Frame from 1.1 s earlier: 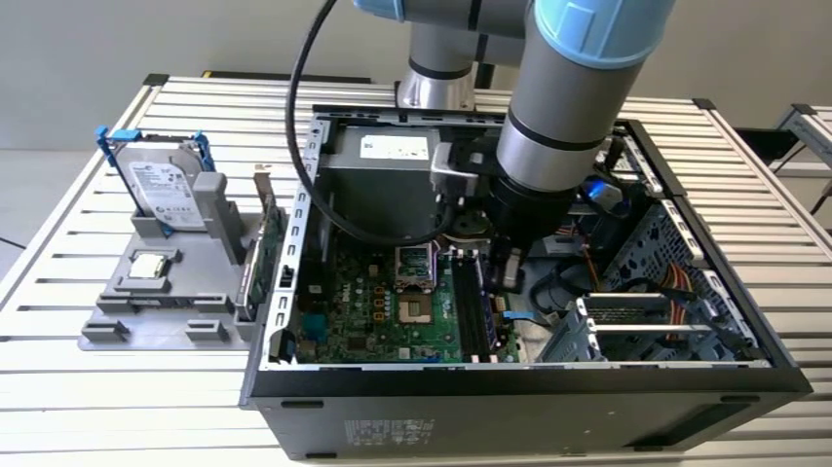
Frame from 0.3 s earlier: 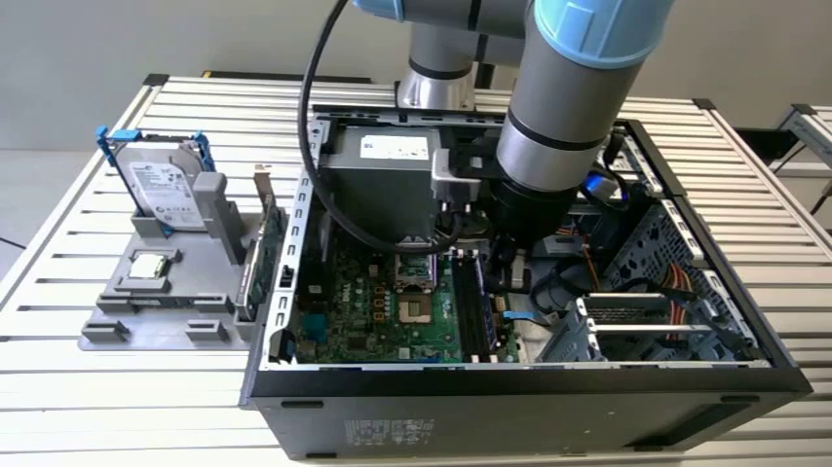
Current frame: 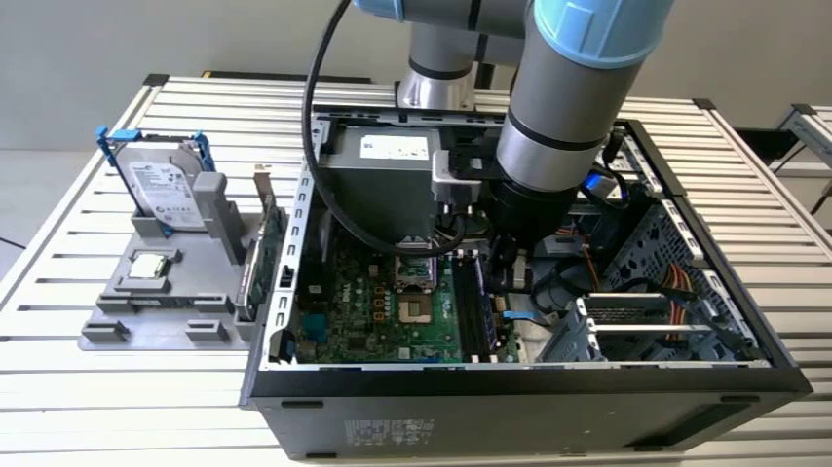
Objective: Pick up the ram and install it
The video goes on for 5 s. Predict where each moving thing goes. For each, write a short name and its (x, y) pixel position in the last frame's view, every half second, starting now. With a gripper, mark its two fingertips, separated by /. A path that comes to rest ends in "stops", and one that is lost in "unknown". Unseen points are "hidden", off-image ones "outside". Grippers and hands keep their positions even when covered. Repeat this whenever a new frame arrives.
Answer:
gripper: (493, 288)/(493, 288) (493, 288)/(493, 288) (492, 291)/(492, 291) (490, 295)/(490, 295) (489, 297)/(489, 297) (489, 298)/(489, 298) (490, 294)/(490, 294) (495, 283)/(495, 283) (499, 272)/(499, 272) (501, 265)/(501, 265) (501, 265)/(501, 265)

